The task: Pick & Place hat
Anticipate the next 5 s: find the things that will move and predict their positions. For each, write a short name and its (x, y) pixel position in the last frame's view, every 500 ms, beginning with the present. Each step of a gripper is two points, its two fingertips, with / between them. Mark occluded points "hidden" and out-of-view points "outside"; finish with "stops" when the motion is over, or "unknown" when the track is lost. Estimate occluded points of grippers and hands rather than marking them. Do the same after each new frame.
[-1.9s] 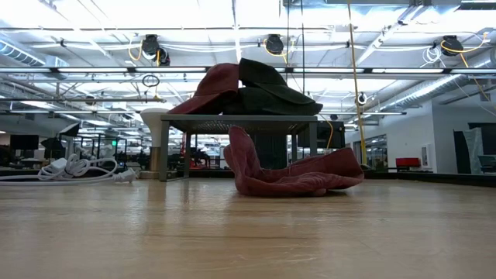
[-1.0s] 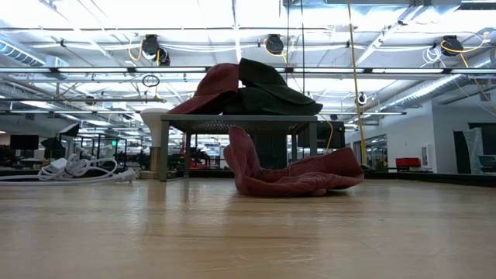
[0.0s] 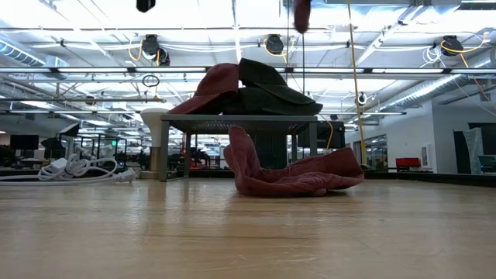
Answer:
maroon baseball cap: (301, 14) (250, 16) (220, 14) (212, 24) (214, 34) (211, 39) (205, 40) (203, 50) (203, 62) (204, 70) (205, 77)
robot's right gripper: outside outside outside outside outside outside (192, 16)/(192, 17) outside (196, 18)/(196, 18) (206, 35)/(206, 36) (219, 62)/(219, 63)

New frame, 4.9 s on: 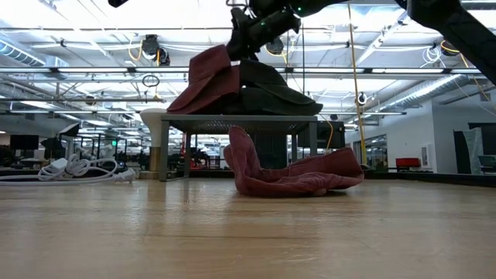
robot's right gripper: (217, 57)/(217, 57) (229, 76)/(230, 77) (233, 79)/(234, 80) (227, 74)/(235, 81) (233, 59)/(243, 66) (261, 38)/(271, 47) (300, 9)/(312, 22) (324, 6)/(341, 19) (326, 68)/(345, 81) (316, 118)/(335, 133) (304, 143)/(323, 157)

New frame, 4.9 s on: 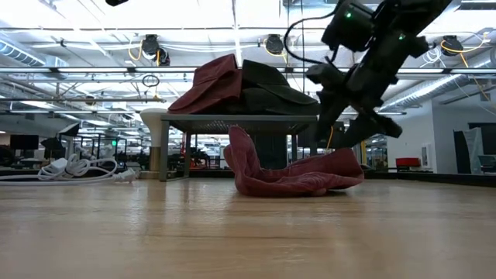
maroon baseball cap: (290, 169) (293, 153) (296, 137) (301, 110) (308, 45) (307, 18) (300, 9) (292, 8) (283, 7) (277, 6) (275, 7)
robot's right gripper: (310, 139)/(329, 152) (293, 154)/(309, 166) (304, 159)/(304, 160) (310, 93)/(310, 94) (322, 35)/(322, 36) outside outside outside outside outside outside

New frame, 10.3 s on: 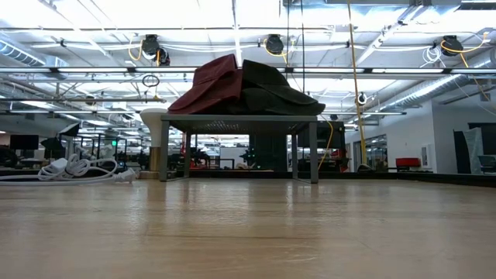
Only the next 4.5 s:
maroon baseball cap: hidden hidden hidden (233, 2) (222, 12) (214, 23) (208, 38) (205, 40) (203, 67) (203, 73)
robot's right gripper: outside outside outside outside outside outside outside outside (204, 29)/(204, 29) (211, 52)/(211, 52)

